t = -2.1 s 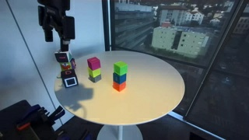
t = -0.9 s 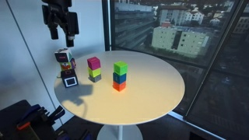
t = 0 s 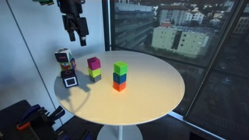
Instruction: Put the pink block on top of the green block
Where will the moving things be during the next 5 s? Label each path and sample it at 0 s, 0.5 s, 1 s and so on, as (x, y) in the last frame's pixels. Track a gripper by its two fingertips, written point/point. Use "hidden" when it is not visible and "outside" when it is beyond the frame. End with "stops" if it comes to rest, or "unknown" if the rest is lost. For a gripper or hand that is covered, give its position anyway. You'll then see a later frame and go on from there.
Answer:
gripper: (83, 46)/(74, 42) (90, 48)/(82, 45) (95, 51)/(86, 47) (95, 51)/(86, 47) (95, 52)/(86, 49) (95, 54)/(86, 51) (96, 56)/(88, 52) (97, 59)/(89, 55) (98, 60)/(90, 57) (99, 62)/(91, 58) (98, 64)/(90, 61)

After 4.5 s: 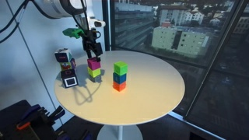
pink block: (94, 63) (94, 64) (95, 64) (96, 62) (99, 60) (104, 58) (109, 55) (113, 53) (115, 54) (117, 55) (120, 57)
gripper: (99, 62)/(90, 58) (98, 64)/(90, 60) (97, 65)/(92, 63) (97, 62)/(93, 60) (99, 61)/(95, 59) (105, 58)/(100, 56) (111, 53)/(106, 53) (115, 51)/(110, 51) (117, 52)/(112, 52) (120, 53)/(114, 53) (122, 54)/(116, 55)

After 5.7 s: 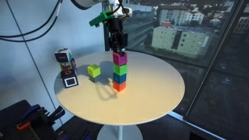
gripper: (122, 56)/(117, 56) (123, 56)/(116, 57) (125, 54)/(115, 55) (122, 52)/(112, 52) (119, 46)/(108, 45) (110, 42)/(98, 41) (98, 38)/(86, 37) (89, 31)/(76, 31) (82, 24)/(68, 24) (80, 21)/(66, 21) (80, 22)/(66, 21)

